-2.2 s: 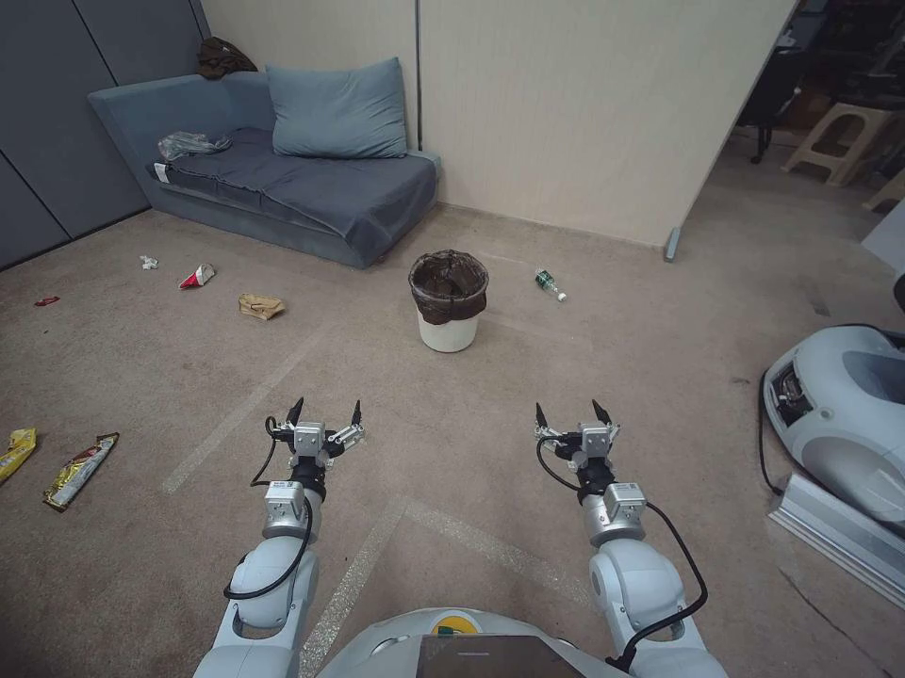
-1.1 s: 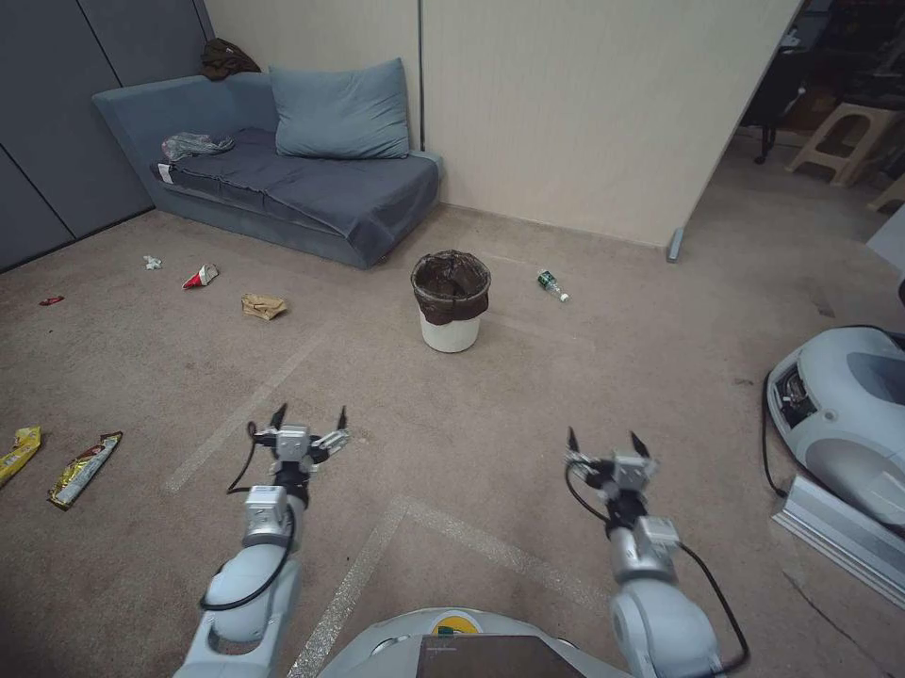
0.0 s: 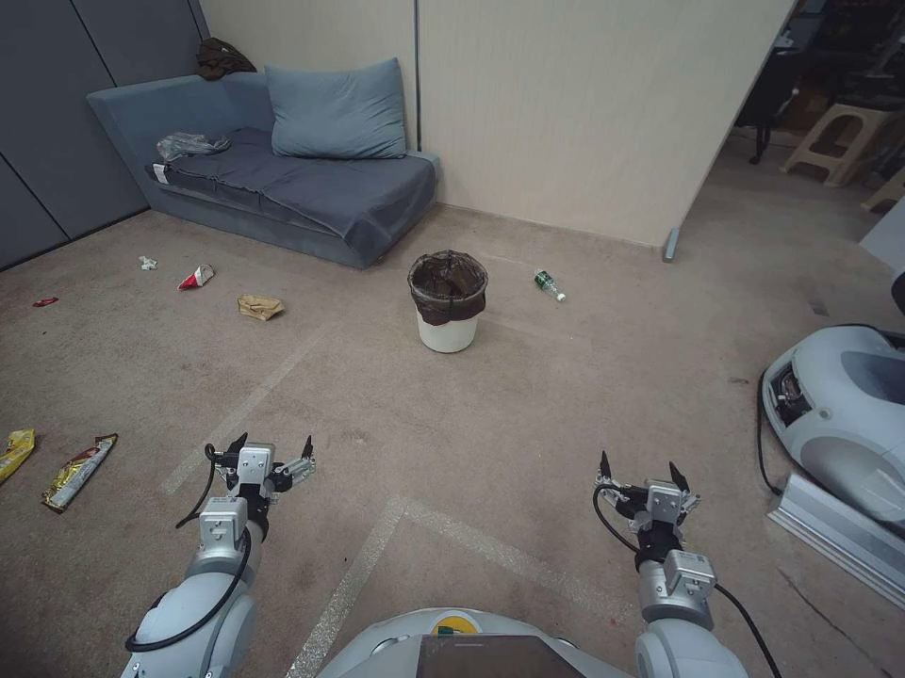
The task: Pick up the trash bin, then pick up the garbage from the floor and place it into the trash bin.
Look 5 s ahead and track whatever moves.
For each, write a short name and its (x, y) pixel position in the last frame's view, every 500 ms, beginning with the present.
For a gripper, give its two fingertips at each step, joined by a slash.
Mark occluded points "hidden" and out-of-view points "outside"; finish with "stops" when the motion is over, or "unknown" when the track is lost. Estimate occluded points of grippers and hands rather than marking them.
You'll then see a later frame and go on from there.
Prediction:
white trash bin with black liner: (448, 299) (448, 316) (448, 332) (448, 350) (448, 379) (451, 420) (452, 440) (452, 455) stops
clear plastic bottle with green label: (549, 284) (553, 296) (557, 308) (562, 322) (570, 345) (584, 374) (588, 387) (591, 397) stops
robot's left gripper: (250, 433)/(313, 435) (260, 447)/(322, 448) (261, 446)/(323, 448) (260, 443)/(322, 443) (261, 444)/(322, 445) (260, 445)/(321, 445) (269, 437)/(329, 439) (291, 414)/(341, 420) (357, 428)/(405, 433) (383, 451)/(428, 454) (392, 436)/(433, 432)
robot's right gripper: (670, 465)/(605, 453) (669, 463)/(604, 451) (667, 463)/(603, 451) (665, 463)/(601, 451) (664, 464)/(601, 452) (663, 464)/(600, 452) (665, 461)/(601, 449) (665, 463)/(602, 450) (654, 453)/(593, 444) (652, 455)/(591, 447) (651, 461)/(590, 452)

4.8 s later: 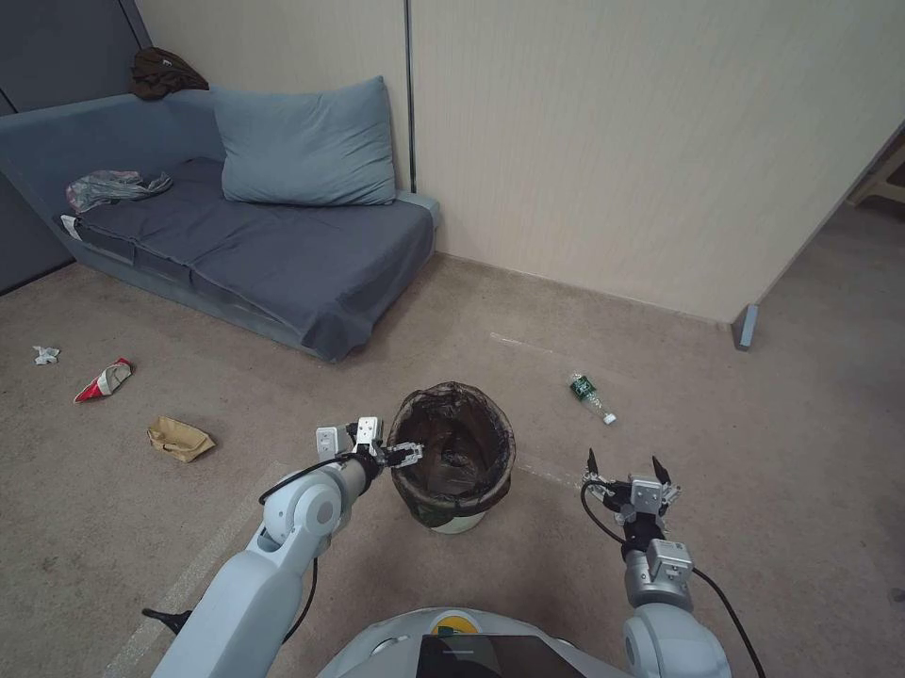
white trash bin with black liner: (452, 455) (452, 455) (457, 456) (454, 467) (441, 461) (421, 442) (407, 445) stops
clear plastic bottle with green label: (591, 397) (591, 397) (591, 397) (591, 397) (591, 397) (591, 397) (591, 397) (591, 397) (587, 395) (562, 386) (548, 382)
robot's left gripper: (388, 441)/(430, 439) (396, 437)/(433, 433) (410, 441)/(425, 439) (413, 442)/(414, 442) (403, 404)/(405, 404) (378, 396)/(380, 396) (355, 398)/(357, 399) stops

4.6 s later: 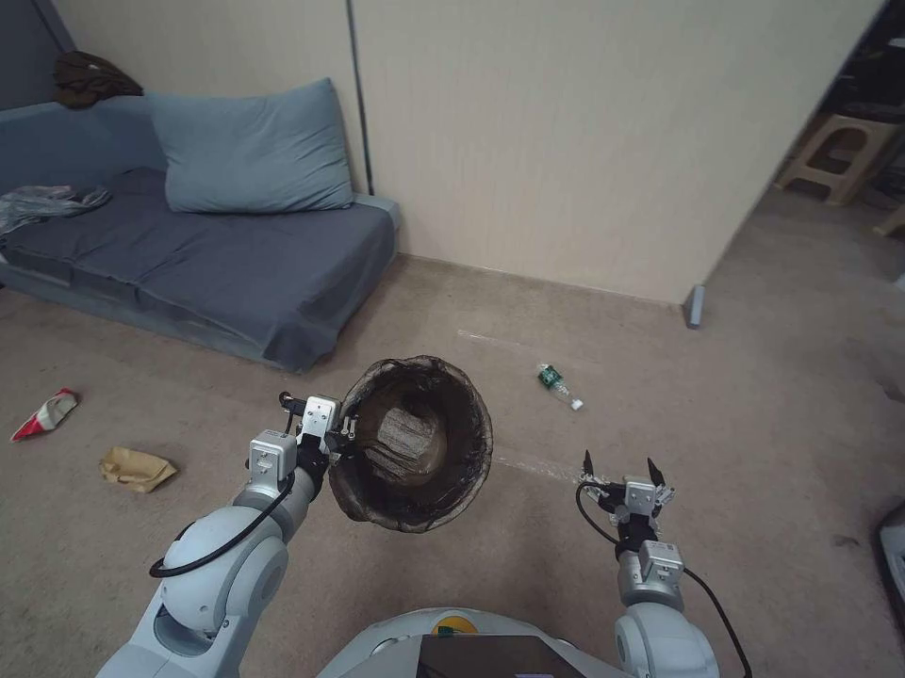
clear plastic bottle with green label: (557, 384) (547, 382) (539, 385) (549, 426) (557, 456) (562, 476) stops
robot's right gripper: (647, 460)/(588, 451) (647, 460)/(587, 451) (646, 457)/(586, 449) (645, 458)/(585, 450) (648, 456)/(588, 449) (650, 456)/(590, 448) (653, 454)/(593, 446) (652, 453)/(592, 446) (652, 452)/(592, 445) (637, 436)/(584, 434) (614, 441)/(569, 449)

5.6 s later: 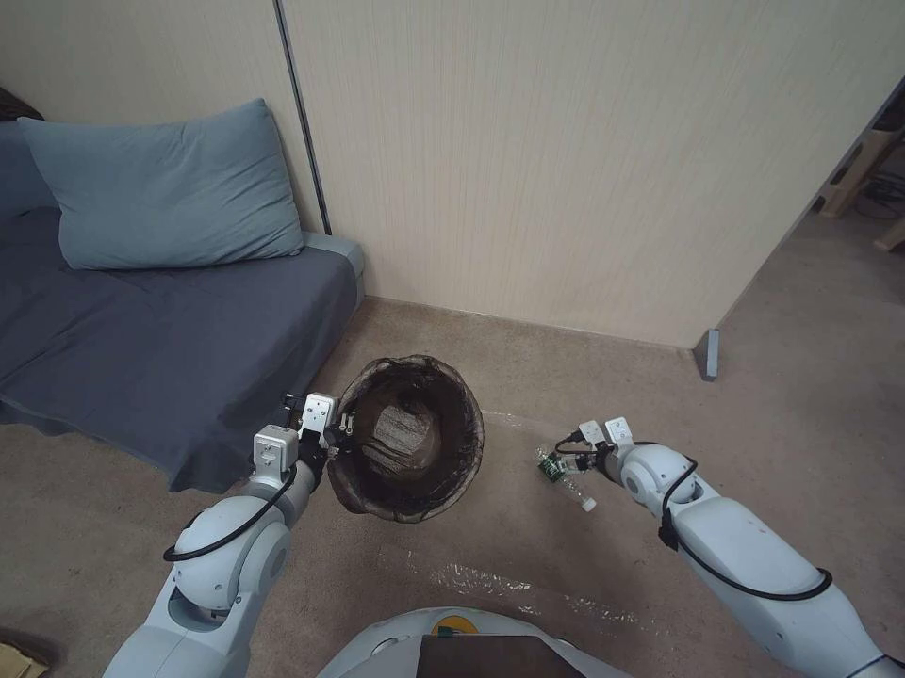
clear plastic bottle with green label: (563, 477) (563, 477) (563, 477) (563, 477) (565, 474) (569, 467) (566, 442) (507, 409) (447, 375) (411, 375) (392, 398)
robot's right gripper: (597, 443)/(557, 455) (592, 457)/(554, 471) (583, 458)/(547, 473) (590, 466)/(554, 481) (577, 464)/(552, 475) (571, 463)/(560, 468) (585, 429)/(573, 433) (590, 384)/(577, 388) (521, 314)/(507, 321) (393, 376)/(381, 390) (388, 392)/(376, 406)

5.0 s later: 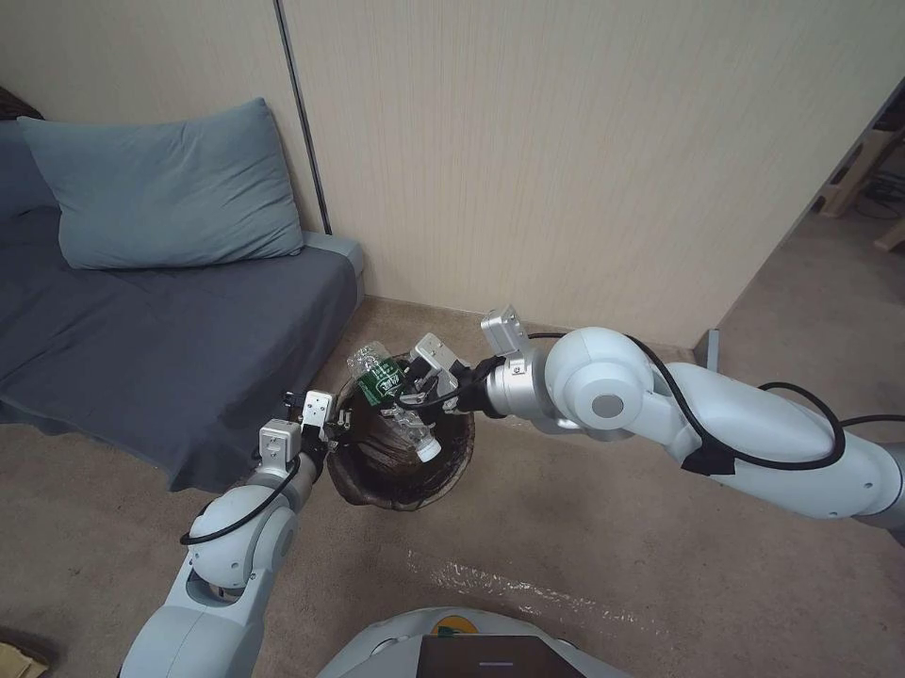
clear plastic bottle with green label: (392, 398) (388, 418) (385, 437) (382, 443) (380, 439) stops
robot's right gripper: (388, 392)/(376, 406) (405, 377)/(372, 413) (413, 357)/(374, 399) (494, 249)/(443, 277) (707, 304)/(637, 309) (717, 379)/(642, 371) (684, 383)/(614, 377) (675, 385)/(607, 380) stops

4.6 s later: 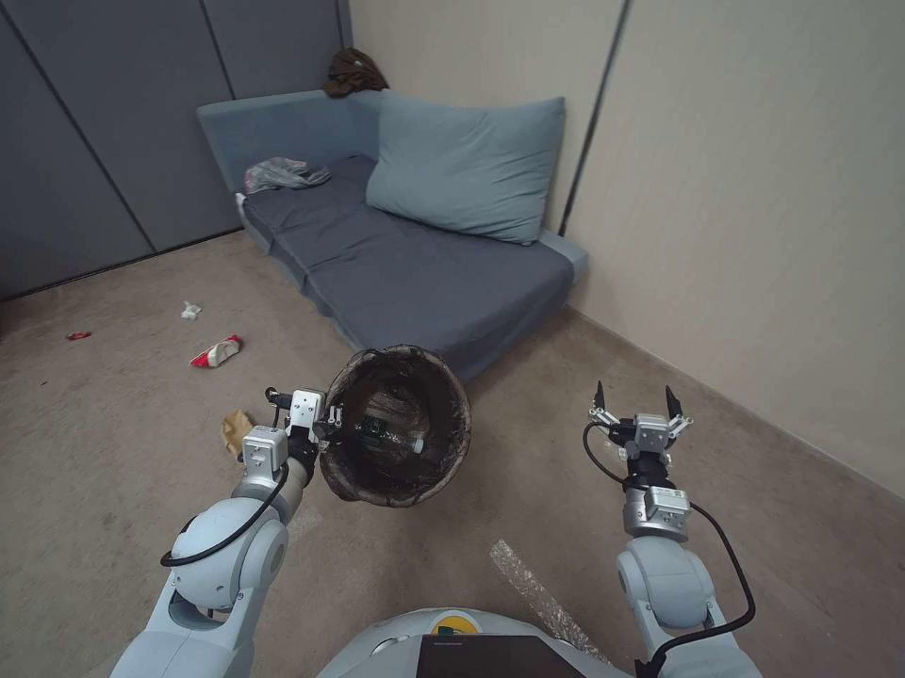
robot's right gripper: (669, 387)/(603, 381) (669, 387)/(603, 381) (669, 387)/(604, 381) (669, 388)/(603, 382) (669, 388)/(603, 382) (669, 387)/(604, 381) (670, 388)/(606, 380) (664, 388)/(601, 380) (663, 389)/(600, 382) (667, 389)/(604, 381) (667, 406)/(605, 395)

